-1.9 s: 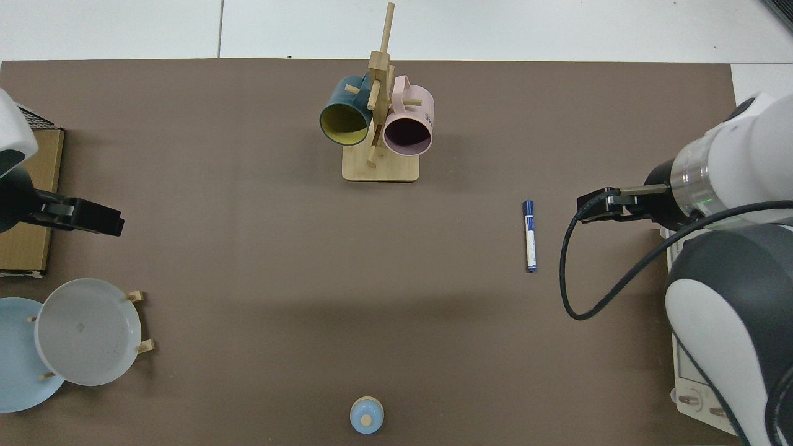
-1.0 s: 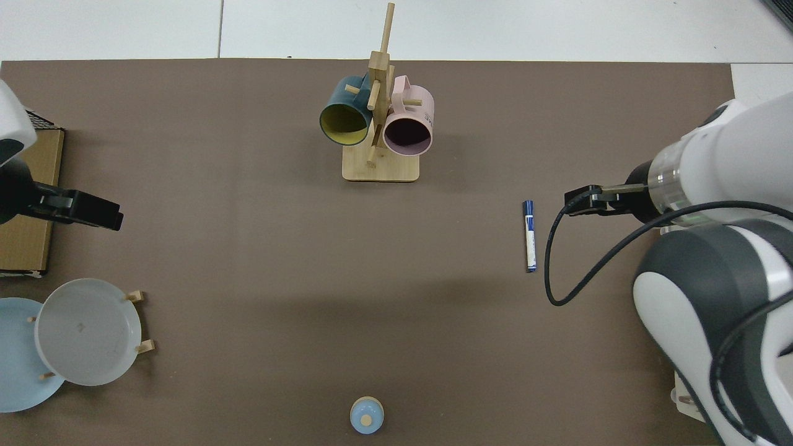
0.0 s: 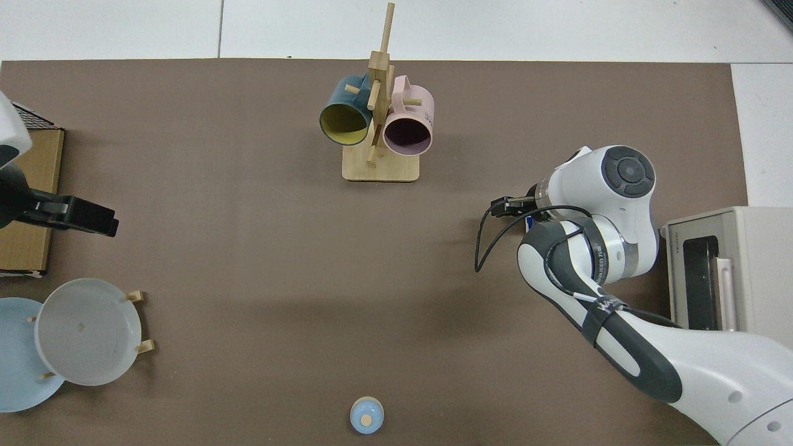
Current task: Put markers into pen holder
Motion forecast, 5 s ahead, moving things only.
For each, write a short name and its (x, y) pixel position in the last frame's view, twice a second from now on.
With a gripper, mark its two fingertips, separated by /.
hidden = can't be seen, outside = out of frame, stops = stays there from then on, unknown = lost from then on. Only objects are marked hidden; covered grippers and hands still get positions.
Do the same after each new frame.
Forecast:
blue and white marker: (529, 235) (529, 235) (529, 235) (528, 237) (535, 237) (575, 241) (565, 249) (453, 275) (364, 286) (316, 271) (300, 261)
robot's left gripper: (112, 229)/(43, 220) (113, 234)/(45, 226) (115, 236)/(46, 227) (114, 235)/(46, 227) (113, 234)/(45, 226) (115, 234)/(47, 225) (114, 232)/(46, 223) (122, 224)/(59, 197) (152, 235)/(113, 185) (258, 264)/(234, 210) (299, 271)/(277, 217)
robot's right gripper: (539, 213)/(498, 213) (542, 213)/(502, 214) (535, 216)/(508, 217) (526, 216)/(519, 216) (532, 211)/(525, 211) (574, 206)/(564, 206) (580, 210)/(570, 209) (473, 251)/(465, 244) (398, 272)/(392, 262) (348, 265)/(345, 254) (339, 257)/(336, 246)

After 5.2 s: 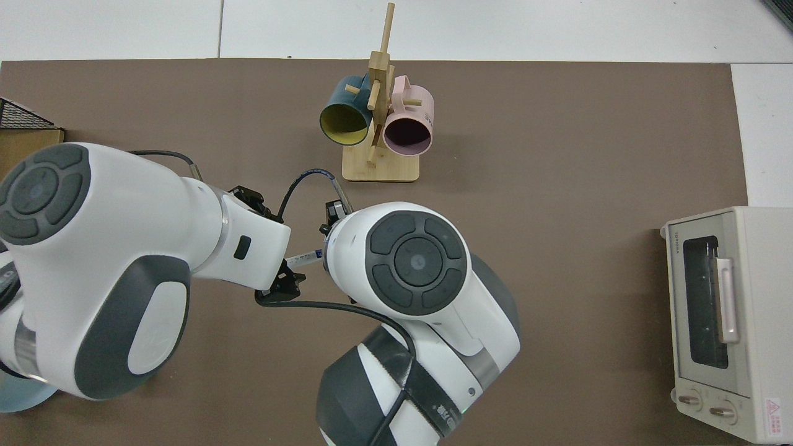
blue and white marker: (301, 259) (301, 257) (301, 256) (313, 248) (235, 228) (121, 217) (36, 218) hidden hidden hidden hidden
robot's left gripper: (299, 277)/(278, 225) (291, 276)/(283, 259) (288, 273)/(283, 263) (282, 271)/(277, 261) (200, 250)/(194, 241) (86, 245)/(79, 236) outside outside outside outside outside
robot's right gripper: (339, 256)/(336, 245) (339, 252)/(336, 241) (338, 251)/(334, 237) (371, 255)/(351, 200) (502, 215)/(454, 182) (585, 206)/(526, 196) (615, 207)/(550, 207) (623, 242)/(557, 243) (636, 244)/(571, 242) (641, 244)/(576, 240) (645, 243)/(579, 239)

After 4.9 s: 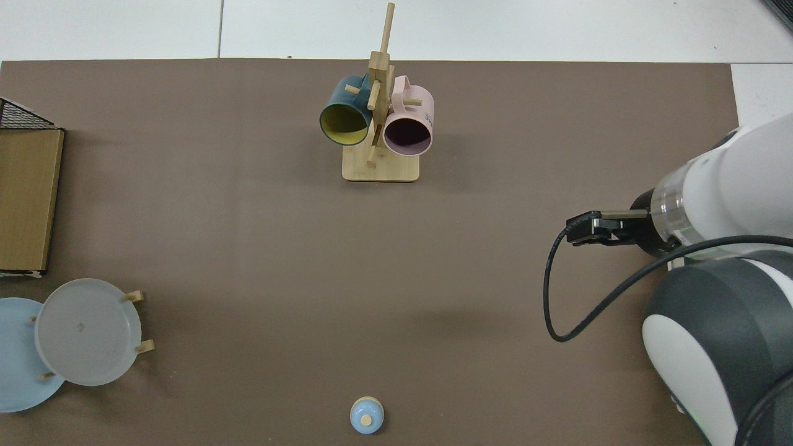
robot's left gripper: outside outside outside outside outside outside outside outside outside outside (35, 251)/outside

